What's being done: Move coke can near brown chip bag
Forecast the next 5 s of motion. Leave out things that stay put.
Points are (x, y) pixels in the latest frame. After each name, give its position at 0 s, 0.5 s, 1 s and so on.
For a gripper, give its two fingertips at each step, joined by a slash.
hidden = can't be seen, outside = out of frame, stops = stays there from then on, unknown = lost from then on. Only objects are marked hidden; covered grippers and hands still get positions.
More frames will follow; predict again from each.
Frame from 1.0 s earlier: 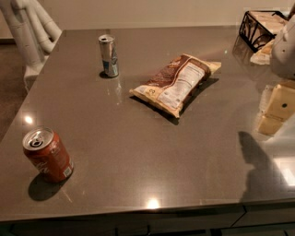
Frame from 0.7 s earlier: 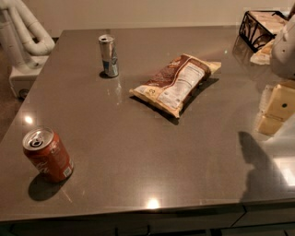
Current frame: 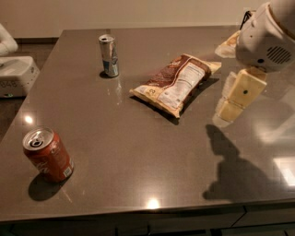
red coke can: (48, 155) (48, 155) (48, 155) (48, 155) (48, 155) (48, 155) (48, 155) (49, 154) (49, 153) (80, 133) (112, 118)
robot gripper: (220, 123)/(218, 51) (170, 130)/(170, 55) (121, 137)/(123, 59) (82, 162)/(79, 75) (54, 180)/(48, 93) (48, 187)/(43, 105) (49, 187)/(43, 112) (46, 180)/(42, 120) (43, 167)/(41, 131) (74, 144)/(72, 112) (107, 126)/(106, 96)

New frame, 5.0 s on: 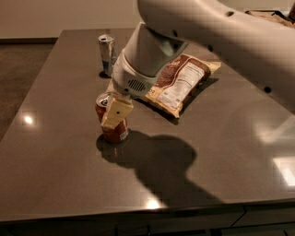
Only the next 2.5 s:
red coke can: (112, 118) (128, 109) (140, 104) (150, 97) stops
robot gripper: (107, 126)/(106, 96) (124, 118)/(125, 90) (136, 112)/(137, 84) (146, 103)/(148, 78) (147, 101)/(150, 76) (145, 103)/(148, 77)

